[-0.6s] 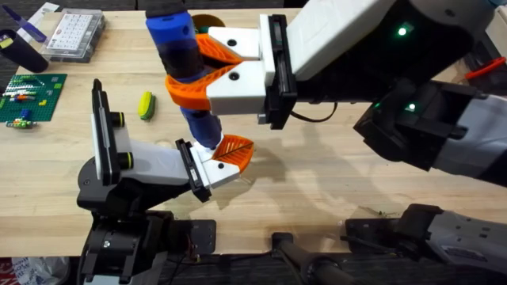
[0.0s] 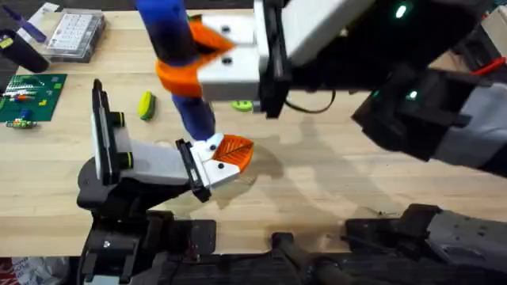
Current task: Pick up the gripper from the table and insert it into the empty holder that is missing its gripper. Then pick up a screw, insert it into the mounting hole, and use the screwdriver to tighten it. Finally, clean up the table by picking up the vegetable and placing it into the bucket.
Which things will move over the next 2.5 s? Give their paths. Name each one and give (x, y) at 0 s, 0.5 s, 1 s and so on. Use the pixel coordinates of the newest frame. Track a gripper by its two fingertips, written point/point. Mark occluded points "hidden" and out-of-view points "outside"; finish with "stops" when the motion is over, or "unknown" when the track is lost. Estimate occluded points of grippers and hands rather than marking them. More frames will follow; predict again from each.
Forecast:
blue electric screwdriver: (177, 62) (175, 44) (236, 32) hidden hidden hidden
right gripper: (157, 66)/(166, 40) (138, 8)/(151, 0) (203, 8)/(213, 0) (247, 32)/(252, 16) (267, 63)/(269, 45) (270, 70)/(271, 54)

